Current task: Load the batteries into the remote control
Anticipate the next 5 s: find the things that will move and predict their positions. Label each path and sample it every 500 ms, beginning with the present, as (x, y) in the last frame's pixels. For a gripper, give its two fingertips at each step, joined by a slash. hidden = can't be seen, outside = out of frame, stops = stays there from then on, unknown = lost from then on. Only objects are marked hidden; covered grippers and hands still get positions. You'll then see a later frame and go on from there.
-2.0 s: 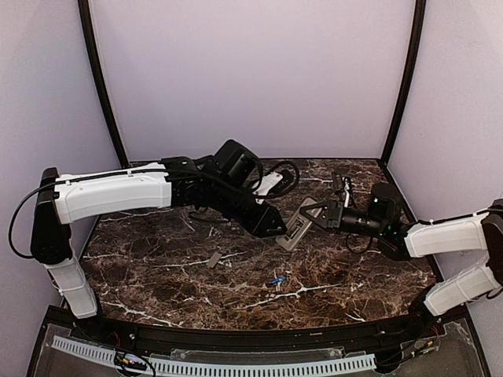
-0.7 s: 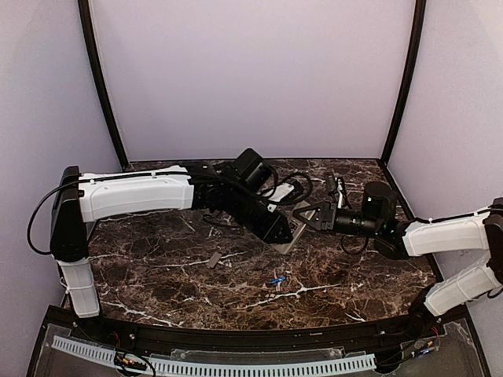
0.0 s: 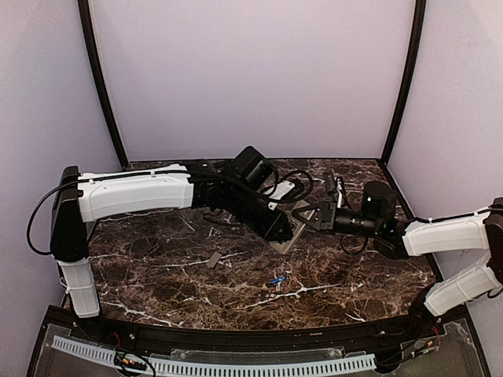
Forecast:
robot's left gripper: (287, 234)/(290, 236) (287, 235)/(289, 236) (287, 230)/(289, 232) (287, 228)/(289, 229) (286, 219)/(289, 221) (289, 221)/(291, 222) (290, 224)/(292, 225) (290, 229)/(292, 230) (293, 234)/(295, 235) (295, 237)/(297, 238) (296, 240)/(298, 241)
robot's right gripper: (293, 213)/(295, 215) (293, 214)/(295, 216) (294, 211)/(296, 213) (295, 210)/(296, 212) (295, 208)/(297, 210) (295, 208)/(297, 210) (297, 206)/(298, 208) (299, 207)/(300, 210) (300, 212)/(302, 214) (302, 213)/(304, 216) (303, 216)/(305, 218)

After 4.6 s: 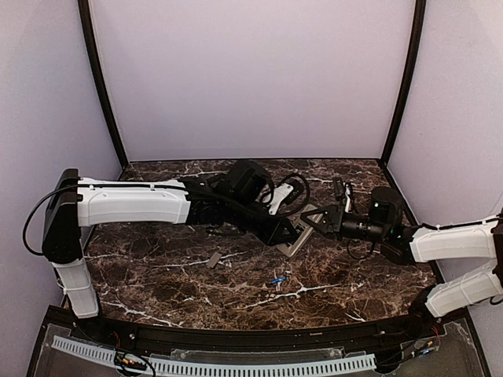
grey remote control: (299, 230) (300, 231) (297, 236) (285, 247) (270, 247) (272, 252) (273, 254) (270, 257) stops
robot's left gripper: (295, 238)/(297, 239) (296, 240)/(298, 242) (292, 231)/(294, 233) (260, 192)/(263, 193) (246, 226)/(249, 227) (247, 225)/(249, 227) (253, 242)/(255, 243) (265, 251)/(267, 253) (269, 253)/(270, 254) (265, 257)/(267, 258) (264, 258)/(266, 259)
robot's right gripper: (302, 214)/(304, 217) (304, 216)/(305, 218) (302, 216)/(304, 218) (285, 234)/(287, 236) (269, 231)/(273, 235) (273, 238)/(283, 243) (287, 234)/(300, 238) (280, 243)/(287, 245) stops

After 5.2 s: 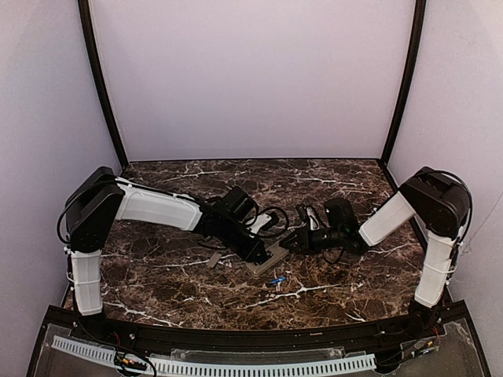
robot's left gripper: (264, 258)/(266, 260) (263, 259)/(266, 262) (261, 258)/(266, 262) (263, 252)/(269, 256) (268, 244)/(273, 247) (269, 247)/(273, 250) (266, 252)/(270, 255) (266, 255)/(268, 256) (264, 257)/(266, 259) stops

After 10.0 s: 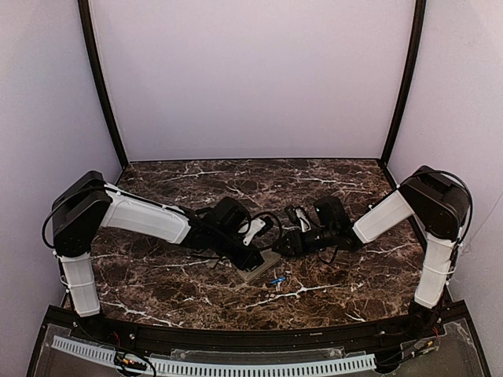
blue battery: (276, 281) (276, 281) (276, 281) (276, 281) (276, 281) (276, 281) (276, 281) (276, 281) (276, 271) (264, 260) (241, 256)
robot's left gripper: (258, 265)/(259, 266) (257, 266)/(258, 267) (254, 267)/(257, 270) (250, 269)/(255, 274) (247, 256)/(256, 264) (262, 266)/(268, 278) (274, 271)/(278, 281) (272, 277)/(275, 285) (272, 278)/(273, 282) (252, 242)/(253, 245) (235, 254)/(237, 257)
robot's right gripper: (274, 249)/(280, 249) (273, 249)/(280, 249) (274, 249)/(280, 249) (273, 249)/(280, 249) (275, 248)/(283, 248) (295, 245)/(304, 246) (308, 243)/(316, 243) (311, 245)/(318, 245) (310, 250)/(317, 249) (306, 243)/(311, 243) (301, 247)/(306, 247)

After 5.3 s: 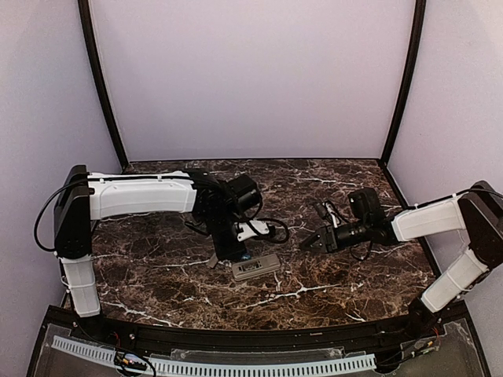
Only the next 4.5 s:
blue battery: (241, 258) (244, 264) (246, 263) (251, 261) (247, 262) (247, 263) stops
robot's left gripper: (237, 258)/(238, 261) (243, 258)/(243, 262) (243, 261)/(242, 265) (250, 257)/(250, 260) (241, 260)/(241, 263) (240, 261)/(241, 264) (242, 263)/(243, 266) (243, 263)/(244, 267) (246, 255)/(249, 266) (223, 247)/(226, 256)
robot's right gripper: (300, 247)/(306, 247) (300, 246)/(305, 246) (300, 247)/(305, 246) (301, 248)/(306, 248) (301, 249)/(306, 249) (302, 251)/(307, 251) (302, 252)/(307, 252) (302, 253)/(307, 253) (302, 253)/(307, 253) (287, 250)/(294, 250)

